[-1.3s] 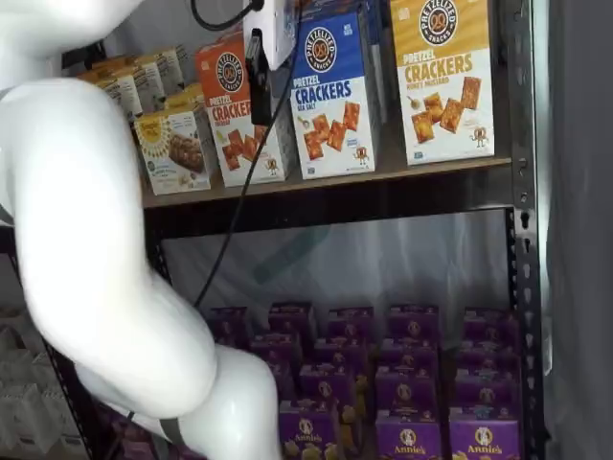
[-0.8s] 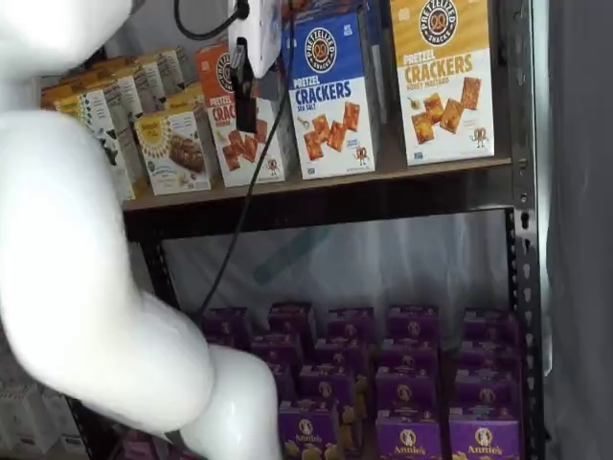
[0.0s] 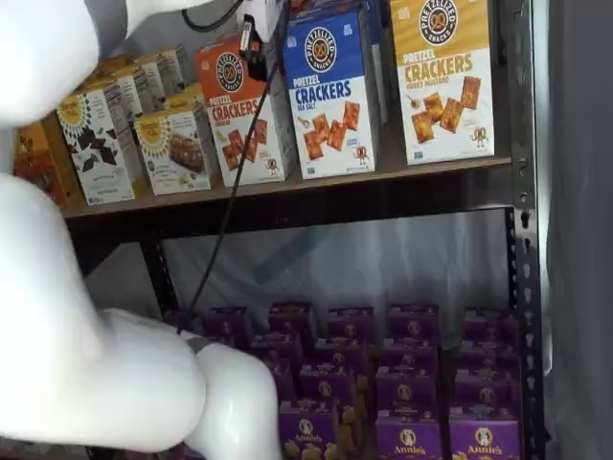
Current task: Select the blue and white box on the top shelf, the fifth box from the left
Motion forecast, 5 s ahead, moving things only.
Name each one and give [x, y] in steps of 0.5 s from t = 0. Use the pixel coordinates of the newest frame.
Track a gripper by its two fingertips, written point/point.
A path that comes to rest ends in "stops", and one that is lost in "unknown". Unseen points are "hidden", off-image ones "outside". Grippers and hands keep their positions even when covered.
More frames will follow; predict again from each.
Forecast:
robot gripper: [258, 80]/[265, 74] [272, 63]/[279, 58] [291, 57]/[297, 52] [293, 49]/[300, 44] [296, 43]/[303, 39] [299, 47]/[307, 42] [304, 50]/[311, 44] [307, 52]/[315, 46] [308, 55]/[316, 48] [308, 61]/[316, 54] [307, 65]/[315, 58]

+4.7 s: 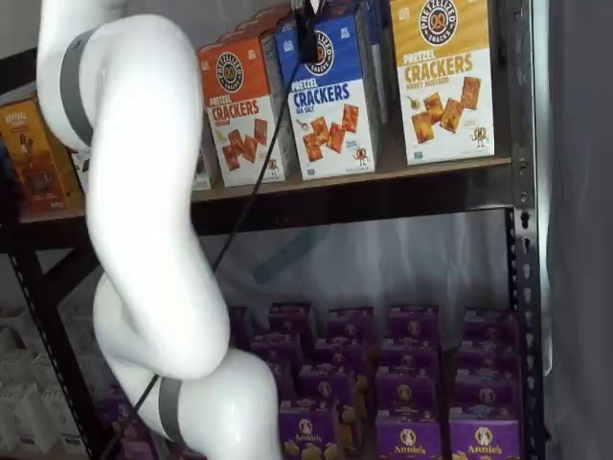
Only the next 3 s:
blue and white pretzel cracker box: [329, 97] [329, 97] [329, 97] [329, 98] [328, 100] [320, 103] [310, 105]
robot gripper: [307, 63]/[315, 57] [307, 66]/[315, 59] [307, 66]/[315, 59] [307, 65]/[314, 59] [305, 64]/[313, 59] [298, 66]/[306, 60] [289, 66]/[298, 60]

